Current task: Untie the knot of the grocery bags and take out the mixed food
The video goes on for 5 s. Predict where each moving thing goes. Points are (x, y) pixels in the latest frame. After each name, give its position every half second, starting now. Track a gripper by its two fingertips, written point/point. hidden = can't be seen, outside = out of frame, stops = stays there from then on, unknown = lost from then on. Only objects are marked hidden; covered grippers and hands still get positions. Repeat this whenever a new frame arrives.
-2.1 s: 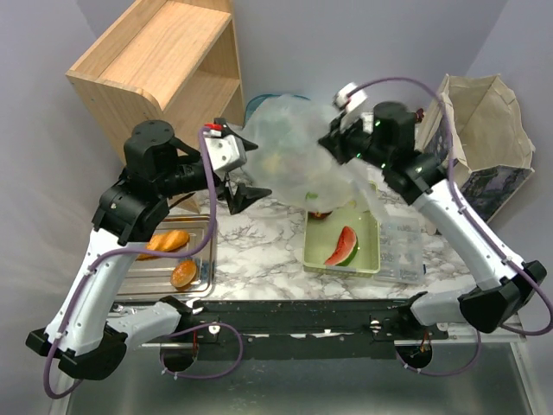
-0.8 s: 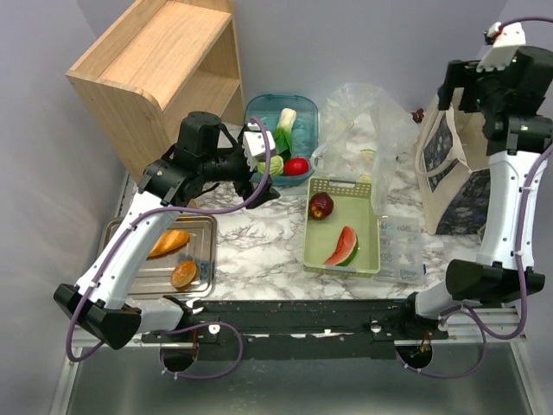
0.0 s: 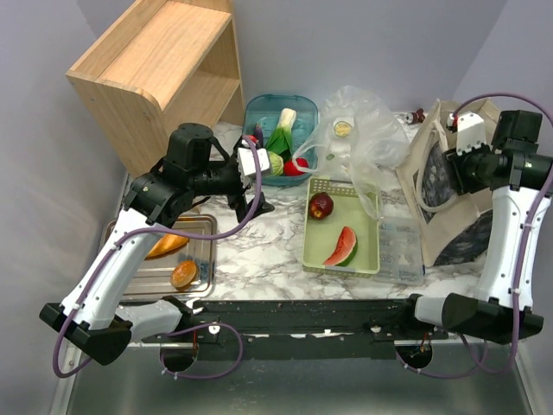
beige canvas tote bag: (454, 183) (457, 186) (457, 186) (457, 186) (459, 184) (462, 182) (463, 181) (463, 180) (463, 180) stops
brown and yellow chip bag: hidden hidden hidden hidden hidden hidden (447, 148) (468, 100) (451, 64) (378, 102) (330, 177)
robot's left gripper: (266, 170)/(275, 207) (266, 177)/(274, 214) (269, 176)/(275, 213) (273, 191)/(275, 225) (278, 184)/(279, 219) (279, 174)/(282, 209) (281, 168)/(284, 203) (288, 155)/(294, 189) (302, 105)/(311, 146) (302, 97)/(305, 143) (295, 126)/(288, 169)
robot's right gripper: (451, 185)/(465, 179) (453, 126)/(491, 116) (431, 182)/(456, 180) (446, 134)/(470, 133) (434, 196)/(463, 195) (428, 214)/(448, 212) (446, 187)/(451, 186) (469, 133)/(479, 131) (450, 73)/(458, 72) (358, 135)/(361, 130) (345, 198)/(344, 188)

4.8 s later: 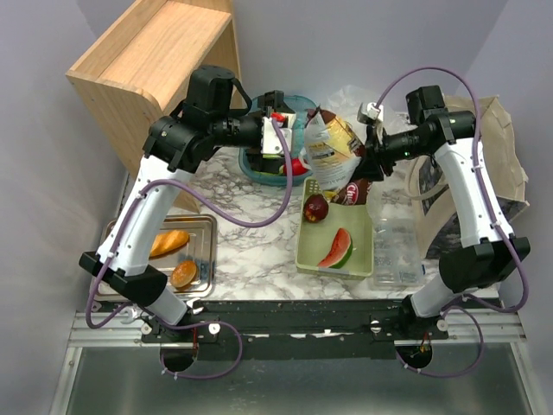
brown and yellow chip bag: (335, 156) (325, 199) (318, 199) (304, 181) (246, 74) (236, 66) (218, 74) (208, 85) (207, 90) (204, 95) (195, 100)
robot's left gripper: (294, 113)/(291, 157) (310, 168)/(290, 206) (305, 194)/(302, 200) (277, 169)/(277, 171) (239, 87)/(240, 88) (241, 73)/(242, 76) (217, 75)/(218, 77) (211, 93)/(212, 96) (192, 99)/(193, 102) (211, 93)/(214, 115) (202, 91)/(207, 110)
robot's right gripper: (348, 178)/(349, 170) (340, 207)/(338, 197) (337, 213)/(333, 201) (347, 167)/(358, 140) (354, 138)/(373, 116) (358, 150)/(377, 127) (358, 151)/(377, 129) (357, 153)/(376, 131) stops

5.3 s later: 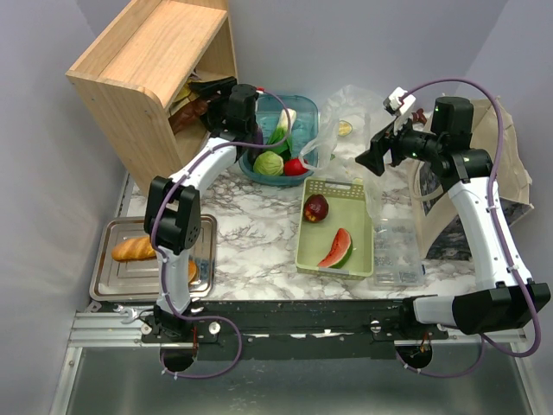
clear plastic bag: (360, 138) (360, 138) (360, 138) (360, 138) (355, 137) (336, 135) (326, 137) (317, 138) (310, 134) (320, 127) (341, 123)
beige canvas tote bag: (469, 179) (469, 179) (467, 178) (465, 177) (441, 174) (426, 187) (421, 188) (419, 178) (418, 167) (411, 169) (408, 164)
blue and silver drink can: hidden hidden hidden hidden hidden (427, 228) (432, 217) (433, 195) (425, 180) (416, 184) (425, 182)
robot's left gripper: (190, 86)/(195, 111) (228, 118)/(233, 147) (268, 128)/(281, 160) (292, 135)/(307, 167) (310, 141)/(321, 175) (399, 163)/(396, 191) (400, 223)/(389, 242) (410, 195)/(403, 219) (407, 140)/(399, 174) (398, 167)/(385, 194) (405, 176)/(393, 198)
robot's right gripper: (357, 157)/(376, 136) (357, 158)/(376, 137) (446, 111)/(480, 108) (490, 152)/(525, 156) (467, 155)/(468, 155) (451, 169)/(452, 168) (449, 159)/(450, 158) (461, 117)/(462, 116) (462, 100)/(463, 99) (460, 100)/(461, 99) (449, 111)/(450, 110)

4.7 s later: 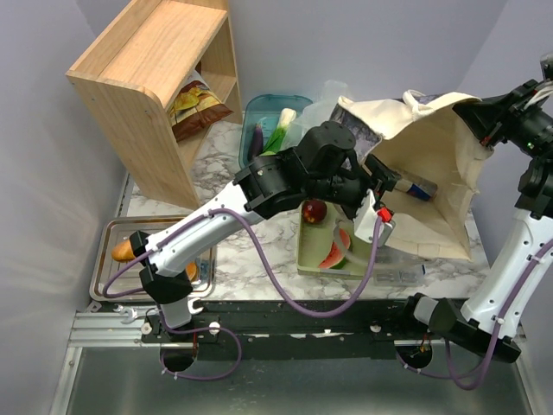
clear plastic bag: (325, 125) (344, 122) stops
beige canvas tote bag: (408, 171) (408, 161) (409, 157) (401, 168) (385, 188) (372, 182) (374, 192) (376, 190) (374, 183) (372, 184) (371, 188)
blue and silver drink can: (414, 185) (427, 181) (427, 183) (418, 195) (397, 209) (376, 203) hidden hidden (398, 190) (395, 190) (380, 189)
robot's left gripper: (399, 177)/(385, 203) (404, 185)/(388, 206) (393, 166)/(377, 190) (407, 161)/(380, 178) (358, 123)/(344, 156) (358, 144)/(343, 171) (405, 159)/(382, 187) (393, 191)/(371, 217) (382, 175)/(369, 194) (374, 179)/(364, 194) (361, 181)/(350, 197)
robot's right gripper: (457, 103)/(458, 102) (445, 113)/(446, 112) (447, 116)/(448, 116) (447, 120)/(448, 119) (434, 130)/(434, 129) (430, 125)/(430, 124) (429, 126)/(430, 126) (428, 128)/(428, 127) (425, 133)/(426, 133) (424, 136)/(425, 135) (427, 131)/(427, 131)

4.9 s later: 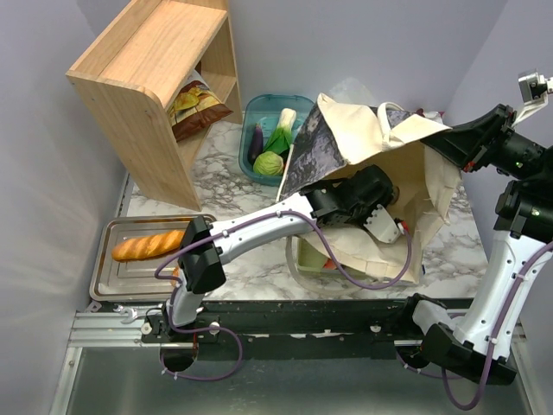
clear plastic bag: (346, 119) (346, 119) (352, 117) (361, 118) (361, 119) stops
beige canvas tote bag: (369, 187) (378, 190) (433, 164) (430, 182) (432, 180) (412, 201) (404, 207) stops
blue and silver drink can: (380, 192) (380, 179) (396, 164) (401, 160) (389, 159) (338, 186) (332, 231) (320, 245) (323, 247) (325, 247) (319, 239)
dark red apple: hidden hidden (314, 209) (314, 209) (314, 209) (316, 209) (321, 205) (327, 211) hidden hidden hidden
robot's left gripper: (363, 181)/(353, 196) (366, 171)/(356, 188) (380, 158)/(373, 178) (385, 155)/(379, 176) (377, 153)/(374, 173) (373, 142)/(372, 159) (344, 161)/(345, 186) (318, 203)/(325, 226) (313, 232)/(327, 250) (321, 236)/(336, 249) (315, 231)/(327, 241)
robot's right gripper: (425, 133)/(425, 133) (437, 120)/(438, 120) (469, 104)/(470, 105) (477, 135)/(478, 136) (448, 118)/(482, 120) (410, 173)/(436, 152) (408, 177)/(431, 157) (397, 187)/(415, 175) (401, 179)/(423, 174) stops

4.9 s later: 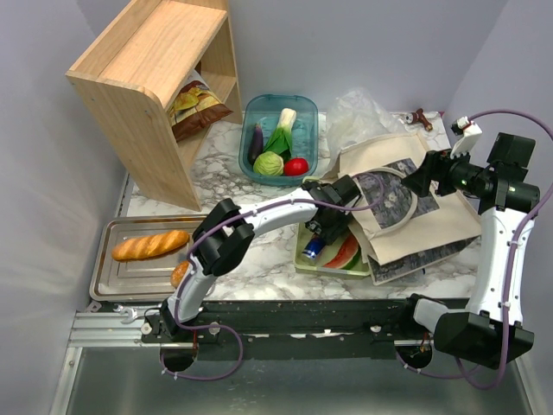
blue and silver drink can: (320, 239) (317, 239) (314, 232) (314, 187) (249, 28) hidden (124, 39) (127, 41) stops
robot's left gripper: (316, 232)/(328, 241) (310, 230)/(327, 244) (310, 228)/(324, 238) (320, 187)/(335, 199) outside/(260, 14) outside (100, 20)/(126, 20) (111, 34)/(136, 32) (92, 32)/(136, 27) (88, 66)/(140, 64) (227, 115)/(259, 144)
robot's right gripper: (403, 180)/(426, 174) (404, 178)/(426, 173) (403, 177)/(426, 173) (404, 172)/(427, 167) (402, 169)/(424, 164) (400, 169)/(421, 165) (398, 175)/(418, 171) (397, 175)/(417, 171) (397, 175)/(417, 172) (396, 175)/(415, 172) (363, 198)/(382, 183)

